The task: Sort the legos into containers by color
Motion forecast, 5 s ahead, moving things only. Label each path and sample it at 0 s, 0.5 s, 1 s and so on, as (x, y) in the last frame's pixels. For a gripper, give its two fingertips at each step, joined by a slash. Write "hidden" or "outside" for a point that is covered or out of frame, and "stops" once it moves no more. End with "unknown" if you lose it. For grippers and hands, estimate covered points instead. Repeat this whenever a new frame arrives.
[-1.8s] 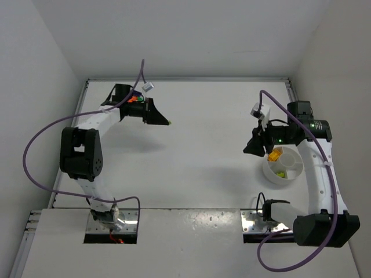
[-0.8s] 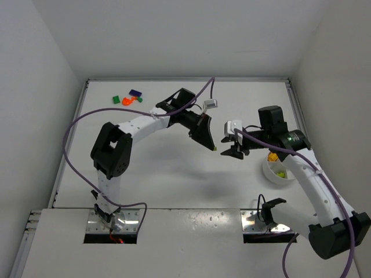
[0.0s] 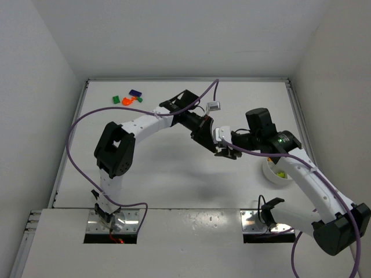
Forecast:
tiny lime lego: (217, 152) hidden hidden hidden hidden hidden hidden hidden (282, 169) (277, 169) (275, 169)
robot's left gripper: (216, 151)/(216, 151) (216, 152)/(215, 152) (194, 132)/(194, 133) (180, 124)/(183, 126) (177, 122)/(180, 124) (175, 123)/(177, 125) (170, 126)/(174, 128) (168, 123)/(171, 126) (166, 125)/(169, 127) (166, 125)/(169, 128) (161, 121)/(166, 124)
robot's right gripper: (214, 154)/(214, 146) (215, 152)/(215, 149) (228, 156)/(229, 154) (255, 157)/(257, 155) (258, 148)/(260, 147) (274, 163)/(276, 162) (277, 165)/(279, 163) (279, 166)/(281, 165) (280, 166)/(282, 164) (279, 167)/(284, 164) (275, 153)/(283, 148)

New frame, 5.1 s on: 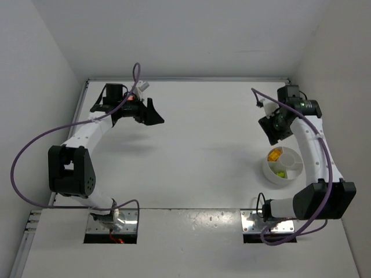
square green lego brick: hidden hidden (116, 100) (116, 100) (116, 100) (115, 101) hidden (125, 110) (164, 115) (198, 134) (209, 139)
robot's left gripper: (155, 116)/(163, 120) (126, 99)/(143, 101) (104, 99)/(121, 95) (108, 98)/(123, 94) (109, 100)/(120, 97) (109, 102)/(118, 99) (113, 104)/(119, 103) (118, 114)/(124, 114) (163, 120)/(167, 125) (193, 136)/(196, 141) (203, 139)/(206, 144)
robot's right gripper: (272, 143)/(282, 138) (261, 139)/(271, 134) (255, 142)/(265, 138) (255, 141)/(265, 137) (255, 142)/(265, 138) (255, 142)/(265, 138) (247, 142)/(256, 139) (233, 140)/(239, 139) (223, 134)/(226, 137) (216, 132)/(218, 136) (212, 135)/(214, 138)

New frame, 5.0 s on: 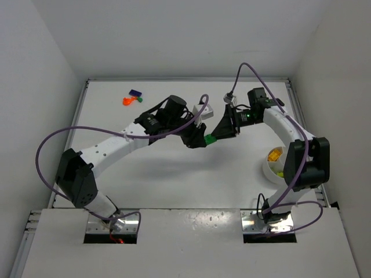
square green lego brick: (210, 139) (210, 140) (213, 140) (231, 140) (266, 141) (293, 151) (299, 168) (300, 174) (300, 173) (298, 172) (296, 172)
robot's left gripper: (203, 139)/(206, 145) (204, 140)/(207, 146) (204, 140)/(208, 147) (187, 121)/(196, 133) (180, 118)/(192, 131) (179, 114)/(192, 124) (180, 114)/(193, 124) stops
robot's right gripper: (211, 135)/(213, 138) (210, 138)/(211, 140) (211, 139)/(212, 140) (231, 138)/(233, 138) (268, 140)/(270, 140) (294, 147)/(297, 148) (298, 166)/(302, 167) (301, 172)/(304, 173) (300, 170)/(303, 171) (299, 169)/(301, 170) (297, 168)/(299, 170)

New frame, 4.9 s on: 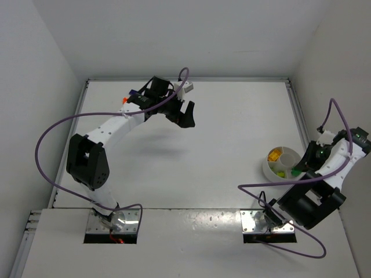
robot's left gripper: (182, 115)/(194, 125) (182, 115)/(194, 125) (176, 113)/(189, 121) (132, 93)/(149, 95) (136, 102)/(149, 101) (138, 103)/(148, 101) (139, 104)/(149, 102) (138, 103)/(148, 100) (134, 102)/(143, 99) (136, 100)/(140, 99) (141, 112)/(144, 111)
robot's right gripper: (297, 169)/(299, 170) (298, 166)/(301, 168) (294, 163)/(304, 165) (289, 156)/(298, 157) (284, 154)/(293, 155) (281, 153)/(289, 155) (279, 153)/(288, 154) (277, 153)/(285, 154) (276, 152)/(284, 153) (275, 152)/(284, 153) (274, 150)/(282, 151)

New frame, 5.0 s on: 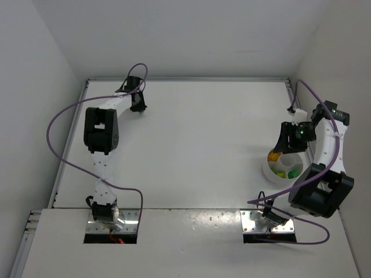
small green lego: hidden (169, 114) (201, 133) hidden hidden hidden hidden hidden (232, 144) (248, 142) hidden
robot's left gripper: (140, 110)/(143, 109) (170, 116)/(172, 118) (200, 137)/(201, 139) (219, 151)/(220, 154) (220, 147)/(221, 150) (220, 147)/(221, 150) (220, 147)/(221, 151) (221, 148)/(221, 152) (199, 121)/(211, 137) (176, 111)/(191, 120) (171, 108)/(186, 115)
robot's right gripper: (274, 151)/(282, 152) (261, 137)/(266, 138) (237, 132)/(240, 133) (226, 138)/(230, 141) (222, 146)/(225, 149) (222, 148)/(223, 149) (221, 148)/(223, 150) (221, 148)/(222, 149) (231, 145)/(233, 145) (271, 144)/(274, 143) (300, 155)/(303, 155)

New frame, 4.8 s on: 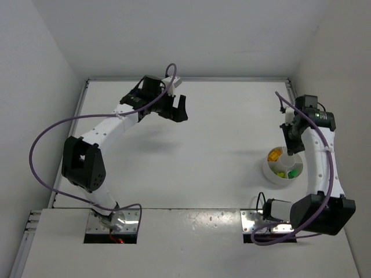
small green lego: hidden (303, 173) (298, 174) (296, 174) stops
robot's left gripper: (172, 111)/(187, 118) (171, 107)/(186, 113) (171, 107)/(185, 115) (168, 109)/(183, 117) (154, 103)/(171, 109) (128, 88)/(148, 90) (124, 96)/(142, 96) (112, 102)/(128, 101) (119, 104)/(133, 103) (120, 101)/(131, 102) (122, 106)/(130, 107)
robot's right gripper: (291, 152)/(294, 152) (303, 167)/(307, 167) (298, 174)/(301, 174) (295, 171)/(299, 171) (298, 165)/(303, 164) (296, 162)/(301, 161) (295, 162)/(300, 162) (293, 163)/(298, 163) (291, 164)/(297, 163) stops

